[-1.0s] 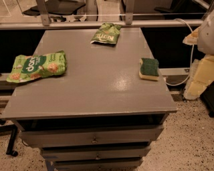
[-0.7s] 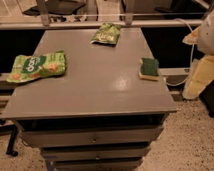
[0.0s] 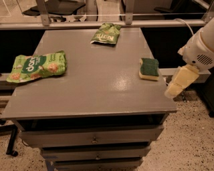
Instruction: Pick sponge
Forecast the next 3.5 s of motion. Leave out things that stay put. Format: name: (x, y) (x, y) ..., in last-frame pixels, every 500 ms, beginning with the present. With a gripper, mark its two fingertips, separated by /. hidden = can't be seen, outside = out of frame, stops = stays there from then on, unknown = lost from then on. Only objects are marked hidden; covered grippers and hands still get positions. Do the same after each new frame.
green and yellow sponge: (149, 69) (149, 69) (149, 69) (149, 69) (147, 69) (145, 70) (137, 64) (132, 57)
robot gripper with yellow fingers: (168, 96)/(178, 52) (156, 90)/(175, 57) (146, 84)/(169, 60) (141, 83)/(162, 63) (140, 81)/(155, 64) (141, 79)/(151, 66) (136, 72)/(144, 60) (132, 64)/(138, 53)

